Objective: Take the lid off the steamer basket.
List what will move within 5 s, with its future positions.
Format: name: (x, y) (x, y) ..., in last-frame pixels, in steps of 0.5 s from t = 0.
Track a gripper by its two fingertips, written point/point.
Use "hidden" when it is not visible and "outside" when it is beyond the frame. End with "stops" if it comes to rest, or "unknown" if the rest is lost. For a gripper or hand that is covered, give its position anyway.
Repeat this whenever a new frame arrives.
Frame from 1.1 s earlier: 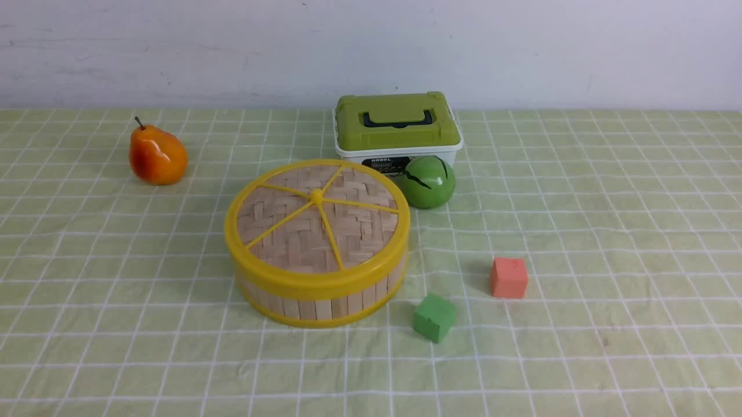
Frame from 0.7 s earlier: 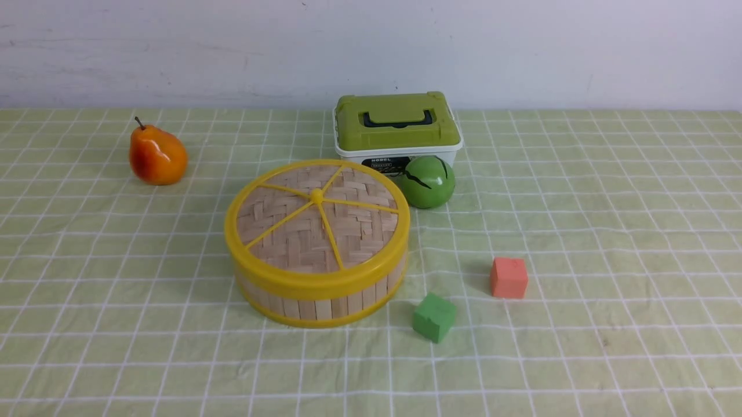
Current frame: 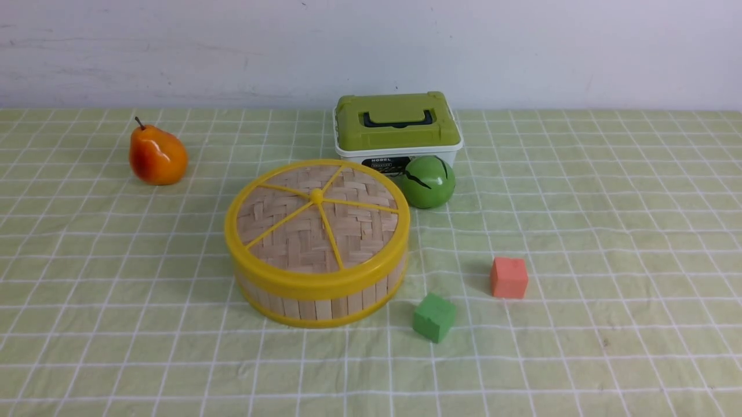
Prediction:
yellow-rimmed woven steamer lid: (318, 226) (318, 226) (318, 226) (318, 226) (318, 226) (318, 226) (318, 226) (318, 226) (318, 226) (308, 195) (214, 156)
robot's left gripper: outside outside outside outside (48, 119)/(48, 119) (217, 160)/(217, 160) (307, 169)/(321, 170) (310, 187)/(343, 196) (307, 193)/(326, 199) (312, 195)/(322, 197) (196, 41)/(209, 44)

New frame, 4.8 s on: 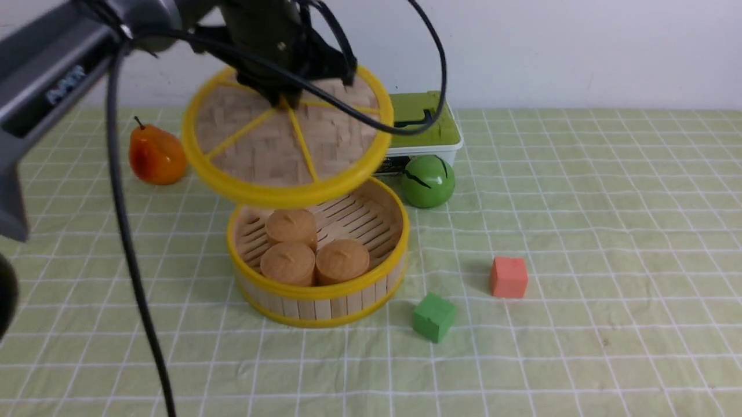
yellow-rimmed woven steamer lid: (288, 134) (66, 198) (91, 219) (115, 240) (134, 257) stops
robot's left gripper: (282, 98)/(294, 100) (60, 157)/(73, 157) (109, 212)/(121, 210) (90, 155)/(112, 150) outside outside outside outside outside stops

